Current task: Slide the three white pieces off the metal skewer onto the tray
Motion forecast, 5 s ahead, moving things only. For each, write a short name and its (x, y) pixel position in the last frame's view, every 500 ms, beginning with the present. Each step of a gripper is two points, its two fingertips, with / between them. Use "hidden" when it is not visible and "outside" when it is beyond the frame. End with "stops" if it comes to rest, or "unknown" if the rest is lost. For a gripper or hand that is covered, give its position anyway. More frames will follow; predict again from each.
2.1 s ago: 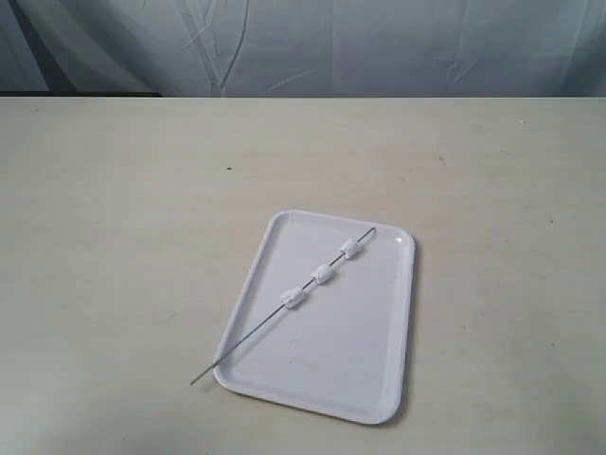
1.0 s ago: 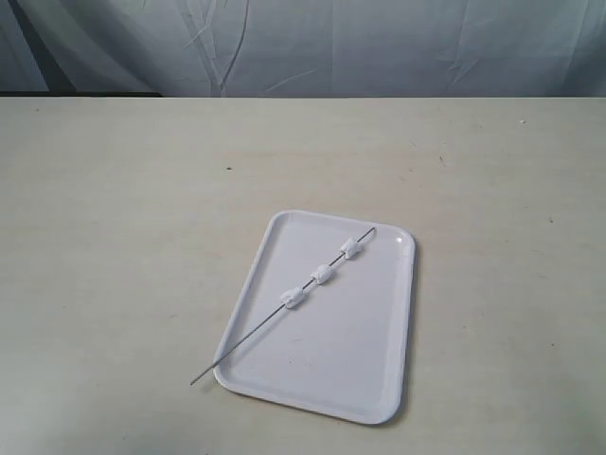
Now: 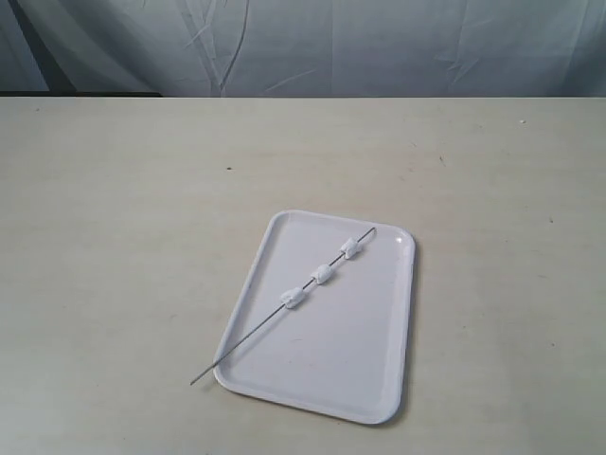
metal skewer: (283, 305) (283, 305) (283, 305) (283, 305) (283, 305) (283, 305) (284, 306) (289, 308) (291, 309) (302, 293) (313, 277)
small white piece: (350, 248) (350, 248) (350, 248) (350, 248) (350, 248) (350, 248) (352, 250) (363, 258) (366, 260) (370, 233) (373, 207)
small white piece: (322, 274) (322, 274) (322, 274) (322, 274) (322, 274) (322, 274) (323, 275) (330, 282) (332, 282) (340, 260) (348, 238)
small white piece: (293, 298) (293, 298) (293, 298) (293, 298) (293, 298) (293, 298) (293, 298) (298, 302) (300, 302) (311, 285) (322, 268)
robot's left gripper: outside outside outside outside (176, 293)/(176, 293) (237, 317)/(255, 344) (251, 320)/(270, 344) (259, 333)/(264, 339) (263, 332)/(265, 334) (284, 325)/(285, 326) (307, 291)/(308, 291)
robot's right gripper: outside outside outside outside (492, 112)/(492, 112) (444, 194)/(444, 194) (443, 197)/(443, 197) (444, 194)/(444, 194) (443, 198)/(443, 198) (399, 193)/(432, 213) (379, 173)/(408, 198)

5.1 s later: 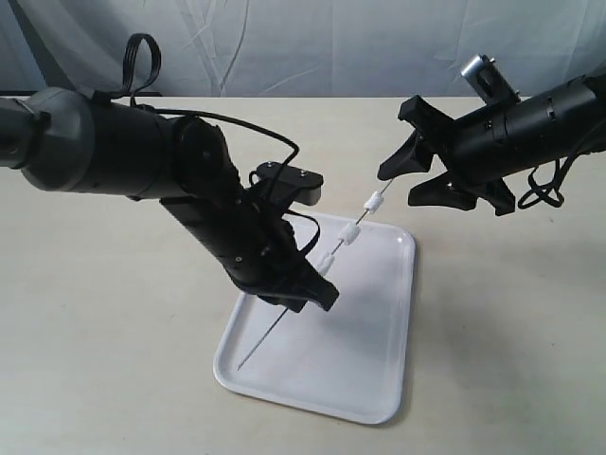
metal skewer: (315, 274) (305, 277) (295, 280) (303, 279) (312, 279) (306, 285) (298, 293) (294, 299) (284, 318) (272, 327) (253, 316)
small white piece: (374, 202) (363, 201) (352, 200) (361, 202) (369, 204) (365, 210) (360, 213) (360, 213) (361, 214) (364, 214) hidden
small white piece: (349, 233) (339, 234) (329, 234) (338, 232) (347, 229) (343, 235) (335, 241) (331, 247) (322, 263) (312, 271) (292, 264)
small white piece: (324, 264) (314, 266) (305, 268) (313, 266) (322, 264) (318, 270) (310, 277) (304, 284) (295, 302) (283, 311) (262, 303)
robot's left gripper: (300, 301)/(302, 302) (282, 310)/(284, 311) (282, 308)/(284, 309) (295, 317)/(297, 318) (299, 302)/(301, 303) (290, 314)/(292, 315) (286, 319)/(287, 320) (281, 326)/(283, 327) (269, 348)/(271, 349) (254, 388)/(256, 389) (220, 352)/(222, 353)
robot's right gripper: (378, 171)/(407, 197) (343, 181)/(374, 203) (351, 196)/(383, 219) (351, 184)/(383, 209) (340, 202)/(370, 226) (340, 203)/(356, 216) (344, 207)/(351, 213) (345, 206)/(351, 212) (349, 204)/(355, 209) (364, 200)/(369, 204) (358, 213)/(364, 216)

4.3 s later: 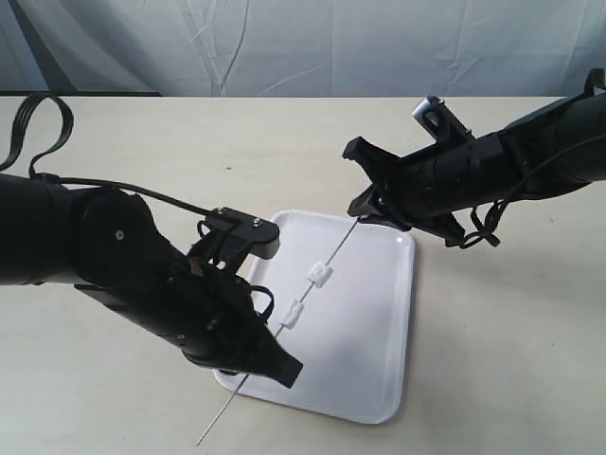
metal skewer: (279, 331) (261, 320) (242, 309) (236, 308) (253, 298) (283, 292) (298, 284) (305, 276) (309, 270) (309, 270) (301, 289)
small white piece: (364, 214) hidden hidden (344, 296) stops
small white piece: (320, 274) (300, 267) (280, 260) (273, 259) (287, 251) (315, 245) (327, 238) (331, 232) (333, 229) (333, 229) (339, 224)
small white piece: (292, 314) (271, 306) (250, 299) (244, 298) (260, 289) (291, 283) (304, 276) (310, 269) (313, 264) (312, 264) (306, 281)
robot's left gripper: (265, 364)/(267, 365) (248, 376)/(250, 377) (212, 342)/(214, 344) (220, 338)/(222, 339) (232, 338)/(234, 339) (272, 322)/(274, 322) (287, 321)/(289, 321) (295, 307)/(296, 308) (296, 307)/(298, 308) (296, 307)/(298, 308) (290, 320)/(291, 321)
robot's right gripper: (354, 205)/(360, 210) (364, 202)/(370, 206) (352, 237)/(357, 240) (328, 287)/(353, 298) (315, 261)/(347, 274) (307, 231)/(339, 247) (308, 220)/(339, 237) (310, 217)/(337, 233) (320, 221)/(331, 227) (322, 219)/(333, 226) (329, 212)/(340, 219)

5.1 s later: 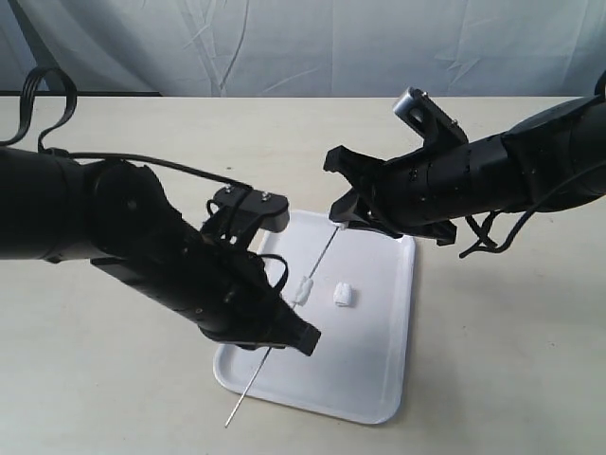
metal skewer: (296, 302) (284, 326) (270, 339) (249, 309) (236, 285) (229, 276) (248, 273) (266, 252) (269, 246) (269, 249) (269, 253)
small white piece: (341, 222) (356, 211) (364, 209) (347, 247) (325, 260) (306, 259) (306, 259) (306, 259) hidden hidden hidden
small white piece: (302, 291) (283, 326) (264, 348) (245, 314) (234, 292) (227, 285) (245, 281) (262, 267) hidden hidden hidden
robot's left gripper: (284, 334)/(286, 335) (261, 377)/(262, 378) (245, 394)/(247, 396) (223, 341)/(225, 342) (231, 327)/(232, 328) (216, 314)/(217, 314) (240, 312)/(241, 312) (261, 309)/(262, 309) (248, 304)/(250, 305) (247, 310)/(248, 311) (258, 313)/(260, 314)
robot's right gripper: (332, 210)/(343, 217) (345, 202)/(356, 208) (362, 192)/(372, 198) (343, 235)/(353, 241) (321, 258)/(336, 265) (299, 255)/(335, 273) (276, 254)/(310, 276) (271, 246)/(304, 269) (274, 256)/(308, 276) (260, 259)/(293, 279) (249, 261)/(277, 278)

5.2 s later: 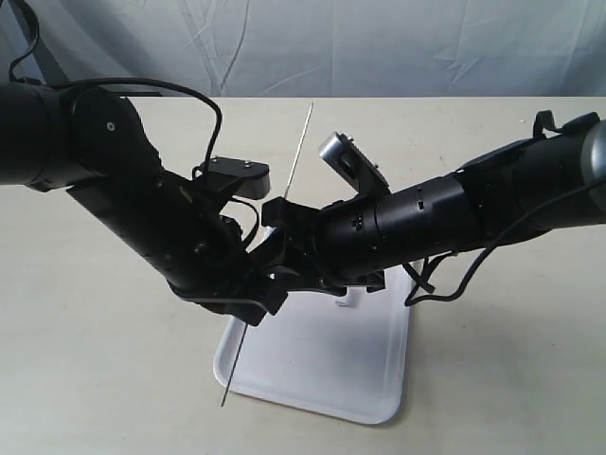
metal skewer: (267, 255) (276, 256) (281, 256) (281, 266) (263, 306) (242, 350) (198, 345) (216, 330) (251, 316) (287, 302) (295, 317)
small white piece: hidden hidden hidden (283, 269) (293, 263) (329, 223) (326, 210) hidden hidden hidden hidden
robot's left gripper: (259, 316)/(261, 316) (265, 312)/(266, 313) (267, 307)/(268, 308) (270, 319)/(271, 319) (247, 353)/(248, 354) (212, 404)/(213, 405) (164, 396)/(166, 398) (165, 375)/(167, 376) (203, 352)/(204, 353) (270, 329)/(271, 330) (279, 329)/(281, 330)
robot's right gripper: (242, 268)/(272, 282) (250, 269)/(267, 277) (256, 260)/(266, 266) (266, 256)/(276, 261) (284, 249)/(294, 254) (315, 223)/(325, 228) (325, 187)/(335, 192) (282, 241)/(308, 252) (292, 168)/(321, 176) (301, 83)/(334, 90) (305, 67)/(339, 71)

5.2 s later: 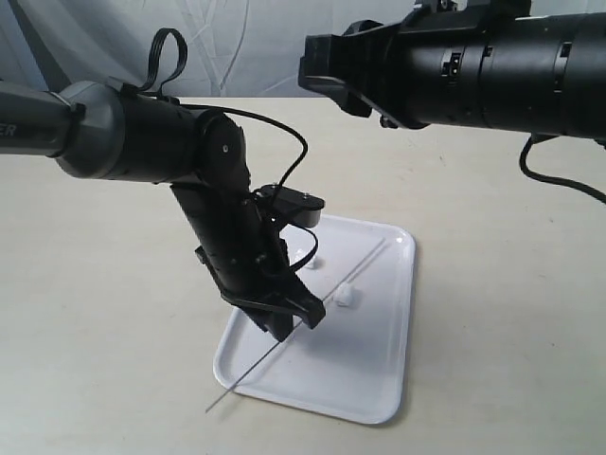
robot's left gripper: (273, 326)/(286, 334) (213, 298)/(236, 327) (112, 126)/(157, 152) outside/(33, 142) (7, 184)/(55, 225) outside/(3, 180) outside outside outside outside outside
robot's right gripper: (302, 69)/(336, 74) (383, 77)/(417, 65) outside outside outside outside outside outside outside outside outside

